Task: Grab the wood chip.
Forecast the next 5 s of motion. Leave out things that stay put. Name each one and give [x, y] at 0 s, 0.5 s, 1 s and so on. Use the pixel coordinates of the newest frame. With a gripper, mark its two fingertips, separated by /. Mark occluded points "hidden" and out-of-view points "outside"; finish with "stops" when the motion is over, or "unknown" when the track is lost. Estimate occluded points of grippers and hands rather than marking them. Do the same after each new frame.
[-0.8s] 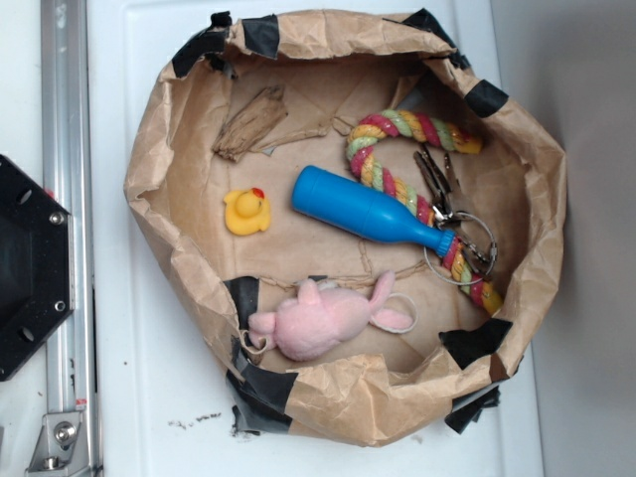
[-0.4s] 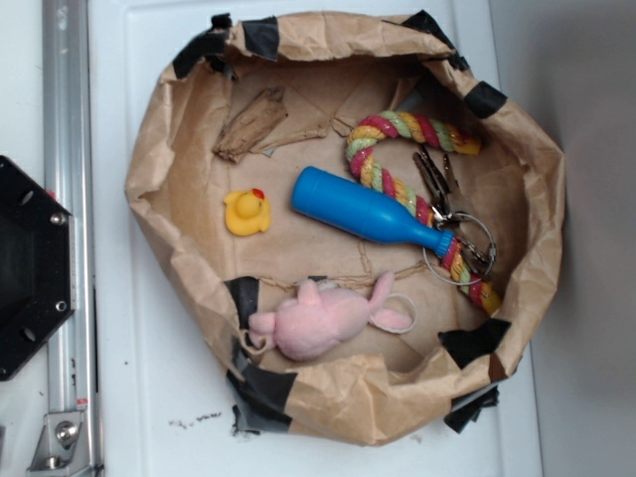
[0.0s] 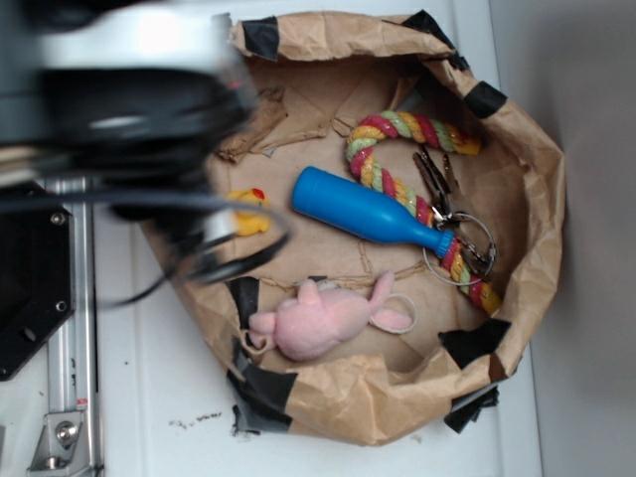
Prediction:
yellow rubber duck: [246, 212] [246, 212] [246, 212] [246, 212] [244, 212] [248, 207] [248, 204] [240, 207] [238, 208] [229, 211] hidden
brown paper bag with black tape: [346, 227] [346, 227] [346, 226] [352, 225] [354, 226] [357, 226] [359, 224] [356, 222] [355, 221] [350, 221] [346, 227]
black robot gripper: [179, 219]/[199, 129] [269, 222]/[289, 132] [301, 209]/[321, 122] [256, 177]/[278, 100] [237, 174]/[258, 97] [239, 171]/[261, 96] [247, 166]/[268, 96] [247, 156]/[263, 104] [248, 144]/[259, 113] [245, 146]/[255, 120] [276, 217]/[280, 189]

